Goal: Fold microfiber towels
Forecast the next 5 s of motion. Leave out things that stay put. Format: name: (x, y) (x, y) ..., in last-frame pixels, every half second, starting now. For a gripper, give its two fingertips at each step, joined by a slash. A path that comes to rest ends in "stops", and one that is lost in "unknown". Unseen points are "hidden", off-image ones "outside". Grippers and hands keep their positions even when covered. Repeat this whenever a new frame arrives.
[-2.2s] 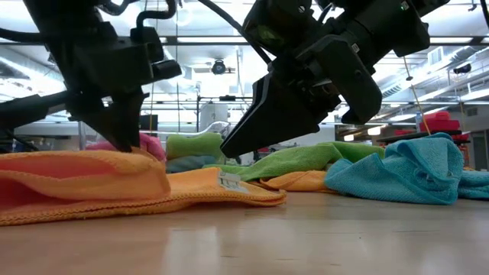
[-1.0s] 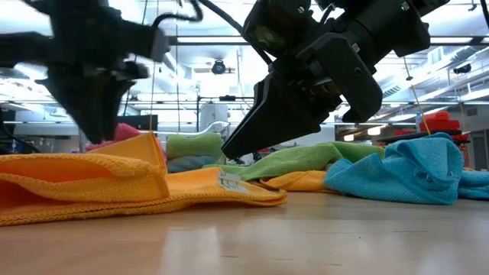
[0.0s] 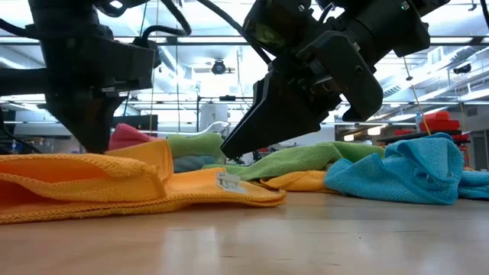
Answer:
orange microfiber towel: (122, 186) (122, 185) (122, 186) (135, 177) (132, 183) (128, 191) (134, 192) stops
robot's left gripper: (105, 159)/(103, 160) (114, 152)/(111, 153) (124, 152)/(120, 154) (132, 148)/(128, 150) (140, 146)/(134, 149) (133, 143)/(116, 150) (184, 136)/(176, 141) (194, 154)/(188, 156) (186, 173)/(181, 176) (163, 180)/(159, 181) (137, 163)/(129, 163)
robot's right gripper: (225, 152)/(223, 150) (215, 140)/(214, 138) (147, 127)/(151, 127) (131, 215)/(134, 207) (134, 222)/(137, 213) (152, 200)/(153, 194) (203, 157)/(202, 153) (231, 171)/(229, 166) stops

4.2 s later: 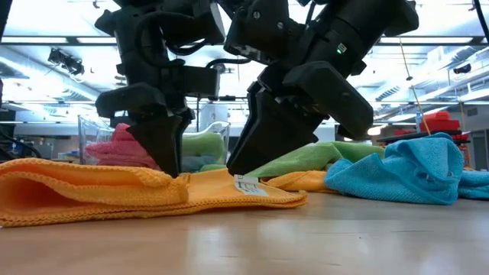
robot's left gripper: (178, 176)/(175, 178) (160, 172)/(153, 173) (124, 171)/(116, 170) (123, 171)/(117, 168) (127, 178)/(121, 177) (126, 178)/(123, 178) (112, 165)/(111, 165) (89, 166)/(87, 165) (90, 166)/(84, 165) (124, 139)/(105, 136) (96, 133)/(42, 130)
robot's right gripper: (233, 172)/(231, 167) (233, 174)/(231, 169) (231, 173)/(229, 167) (230, 173)/(229, 167) (229, 172)/(228, 167) (228, 171)/(226, 166) (228, 171)/(226, 166) (227, 170)/(226, 165) (229, 172)/(227, 167) (226, 182)/(222, 177) (225, 183)/(223, 179)

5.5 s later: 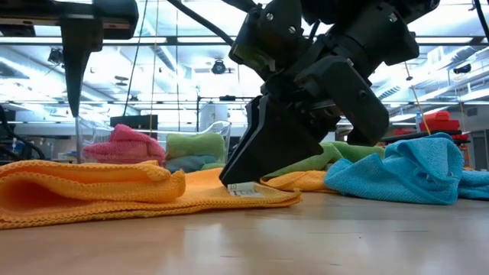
orange microfiber towel: (129, 193) (129, 193) (129, 193) (129, 193) (129, 193) (129, 193) (129, 193) (129, 193) (129, 193) (129, 193) (144, 192)
robot's left gripper: (77, 117)/outside (152, 94)/(97, 106) (197, 106)/(172, 112) (243, 117)/(233, 118) (248, 147)/(239, 148) (250, 167)/(237, 168) (260, 160)/(249, 160) (254, 168)/(242, 169) (242, 183)/(230, 183) (250, 186)/(225, 187) (229, 206)/(221, 206)
robot's right gripper: (225, 183)/(223, 179) (238, 177)/(235, 174) (281, 150)/(279, 149) (329, 188)/(324, 185) (332, 197)/(327, 193) (341, 179)/(335, 176) (336, 176)/(330, 174) stops

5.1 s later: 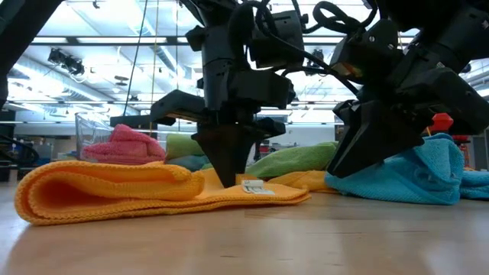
orange microfiber towel: (147, 192) (165, 184) (181, 176) (193, 170) (184, 174) (168, 178) (162, 177) (154, 177) (145, 178) (134, 179) (131, 179)
robot's left gripper: (225, 206)/(222, 207) (218, 163)/(217, 164) (221, 134)/(220, 135) (207, 132)/(206, 133) (177, 165)/(176, 165) (168, 152)/(167, 153) (143, 152)/(142, 153) (118, 159)/(116, 159) (113, 164)/(110, 165) (90, 173)/(79, 175) (94, 172)/(69, 178)
robot's right gripper: (335, 175)/(329, 173) (335, 168)/(329, 165) (335, 166)/(330, 164) (332, 162)/(326, 160) (333, 160)/(327, 158) (307, 124)/(302, 124) (286, 97)/(282, 100) (282, 101)/(279, 105) stops

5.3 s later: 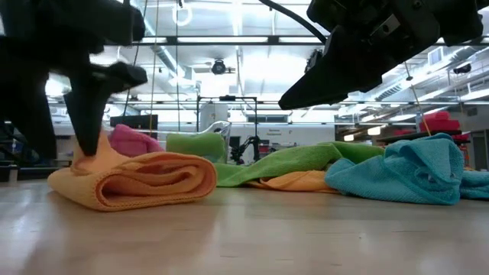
robot's left gripper: (90, 154)/(51, 159) (104, 107)/(58, 102) (170, 106)/(157, 106) (114, 134)/(105, 140) (86, 146)/(77, 155) (96, 156)/(85, 167) (154, 115)/(151, 126) (137, 144)/(135, 155) (137, 157)/(125, 169) (144, 176)/(126, 191) (147, 146)/(135, 161)
robot's right gripper: (283, 102)/(280, 106) (282, 102)/(280, 106) (274, 86)/(272, 92) (281, 63)/(278, 71) (281, 60)/(278, 69) (282, 59)/(279, 68) (278, 65)/(275, 72) (281, 62)/(277, 69) stops

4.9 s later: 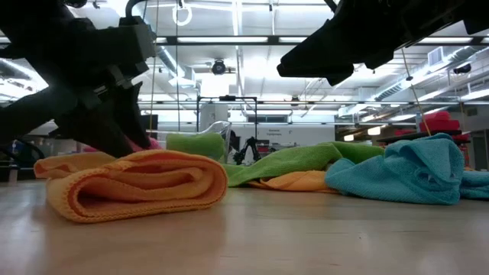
robot's left gripper: (147, 147)/(135, 162) (144, 141)/(126, 157) (152, 134)/(134, 150) (151, 129)/(132, 144) (144, 133)/(124, 148) (123, 148)/(98, 163) (134, 143)/(112, 159) (130, 146)/(107, 161) (131, 145)/(107, 161) (102, 120)/(63, 133) (102, 109)/(59, 120)
robot's right gripper: (282, 65)/(278, 71) (279, 59)/(276, 67) (283, 87)/(282, 94) (243, 102)/(243, 108) (189, 149)/(190, 146) (192, 153)/(194, 148) (196, 153)/(197, 145) (206, 148)/(204, 134) (199, 147)/(192, 132) (189, 105)/(176, 93) (153, 139)/(153, 115)

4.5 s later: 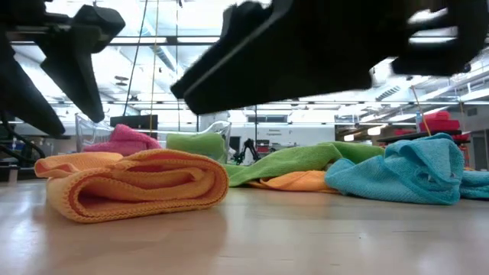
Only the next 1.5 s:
robot's left gripper: (102, 120)/(63, 133) (102, 109)/(59, 120) (87, 120)/(43, 134) (90, 121)/(49, 134)
robot's right gripper: (189, 105)/(176, 93) (153, 139)/(153, 115) (140, 183)/(138, 149) (145, 214)/(144, 180)

